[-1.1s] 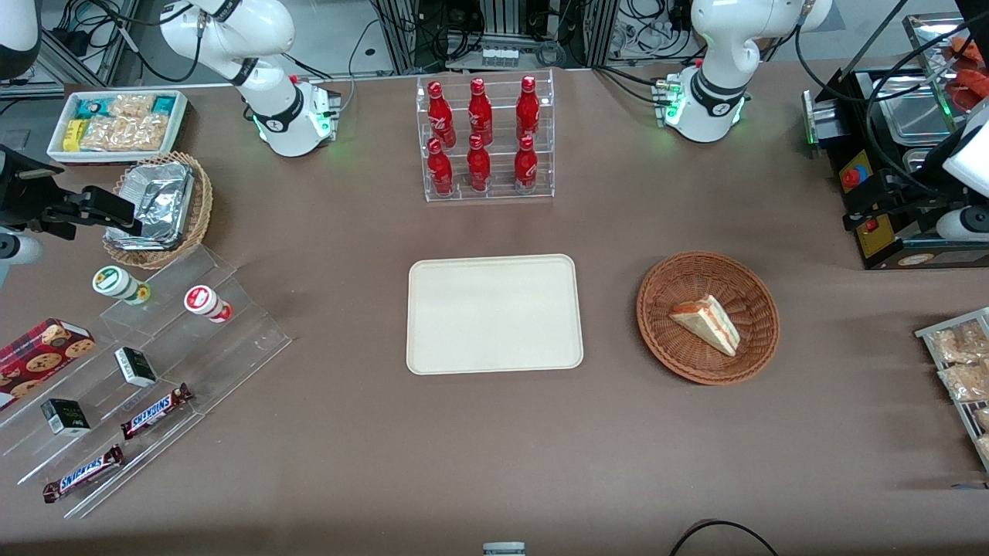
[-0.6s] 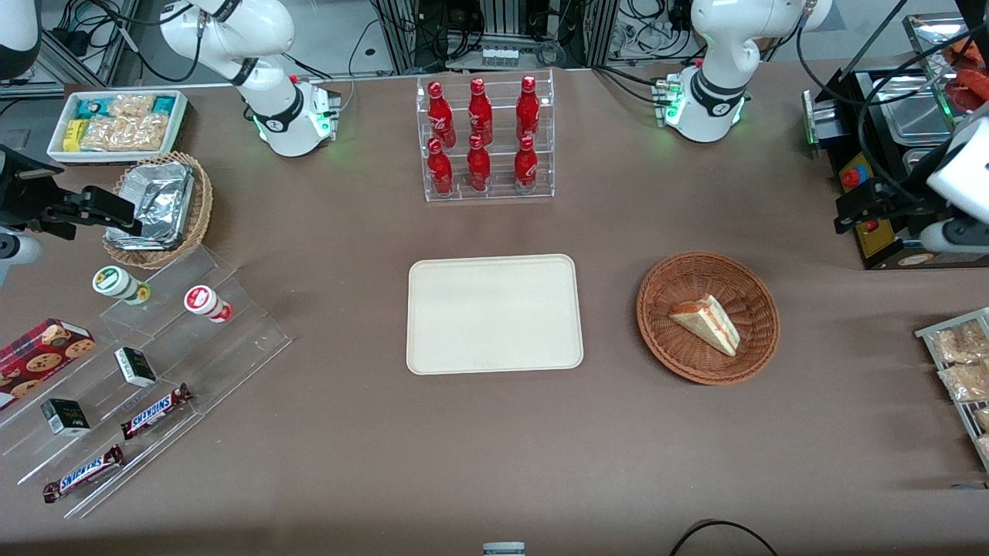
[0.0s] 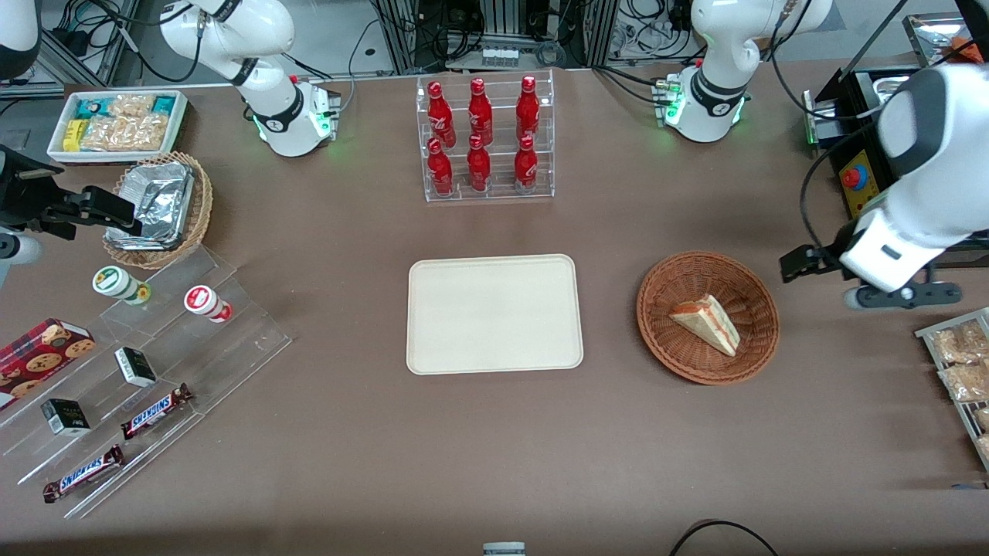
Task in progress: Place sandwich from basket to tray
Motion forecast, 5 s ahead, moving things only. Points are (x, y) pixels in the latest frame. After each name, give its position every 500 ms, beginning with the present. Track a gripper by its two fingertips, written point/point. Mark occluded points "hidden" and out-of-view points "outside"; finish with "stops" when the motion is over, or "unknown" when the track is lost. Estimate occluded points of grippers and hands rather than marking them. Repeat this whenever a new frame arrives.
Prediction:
triangular sandwich: (706, 323) (706, 323) (706, 323) (706, 323) (718, 327) (708, 329) (629, 323) (560, 313) (514, 307) (501, 307) (494, 304)
gripper: (785, 278)/(840, 274) (726, 305)/(763, 282) (703, 316)/(731, 289) (693, 323)/(720, 297) (698, 323)/(710, 311) (723, 315)/(729, 309) (621, 295)/(629, 292) (548, 289)/(555, 287) (507, 287)/(514, 286) (498, 290)/(504, 290) (492, 288)/(499, 288)

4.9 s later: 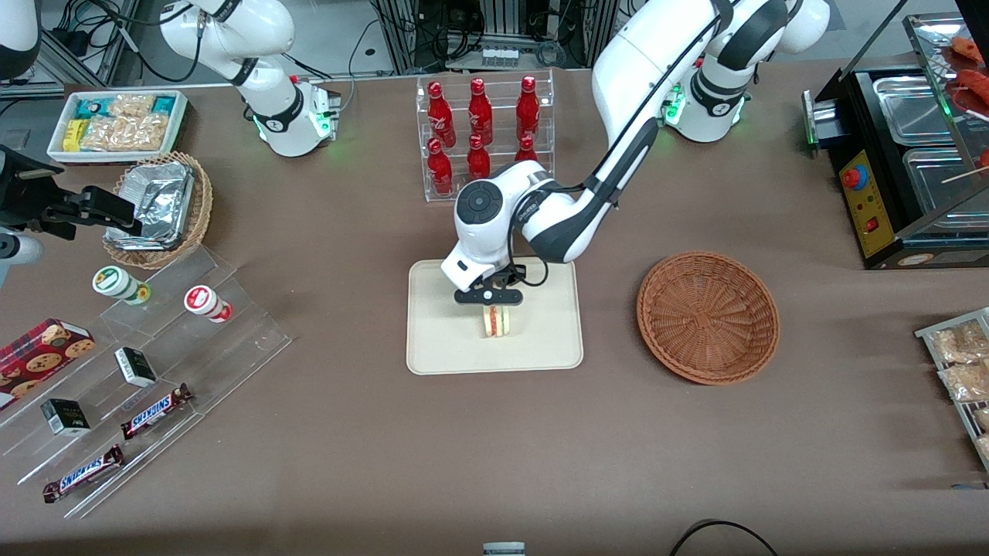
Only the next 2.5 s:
gripper: (492, 288)/(499, 288) (486, 288)/(503, 288) (470, 289)/(514, 287) (560, 301)/(613, 284) (708, 273)/(769, 260) (813, 233)/(881, 231)

